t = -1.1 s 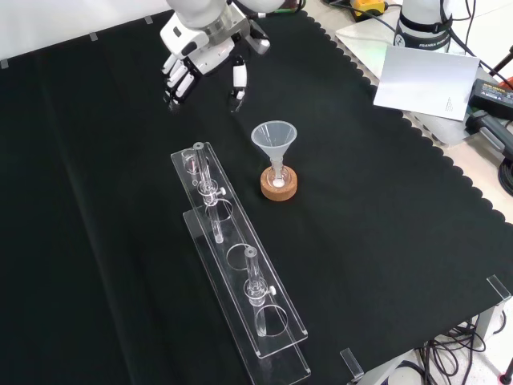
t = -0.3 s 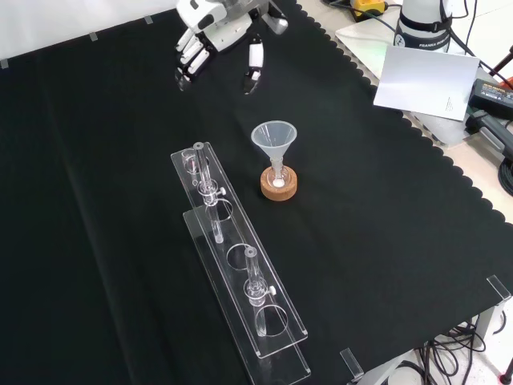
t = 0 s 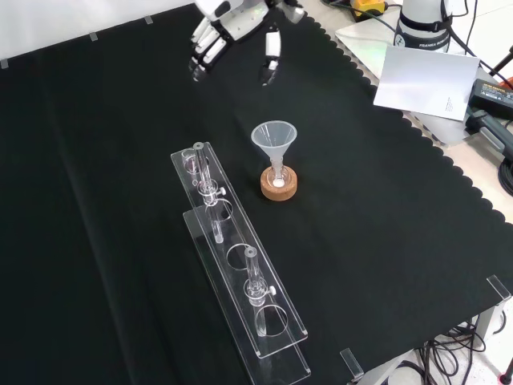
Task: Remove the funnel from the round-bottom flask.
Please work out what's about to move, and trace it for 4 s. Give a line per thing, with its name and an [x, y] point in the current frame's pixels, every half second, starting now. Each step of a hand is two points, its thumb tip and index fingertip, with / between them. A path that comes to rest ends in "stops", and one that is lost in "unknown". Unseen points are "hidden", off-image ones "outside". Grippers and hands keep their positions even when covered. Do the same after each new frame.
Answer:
translucent plastic funnel: [275, 142] [275, 142] [275, 142] [275, 142] [275, 142] [275, 142] [280, 140] [283, 129] [286, 105]
five-fingered robot hand: [265, 85]/[197, 79] [302, 84]/[234, 81] [319, 99]/[244, 99] [318, 121]/[245, 128] [313, 135]/[242, 142] [308, 149]/[239, 157] [305, 149]/[249, 154] [305, 140]/[255, 139] [309, 119]/[257, 115]

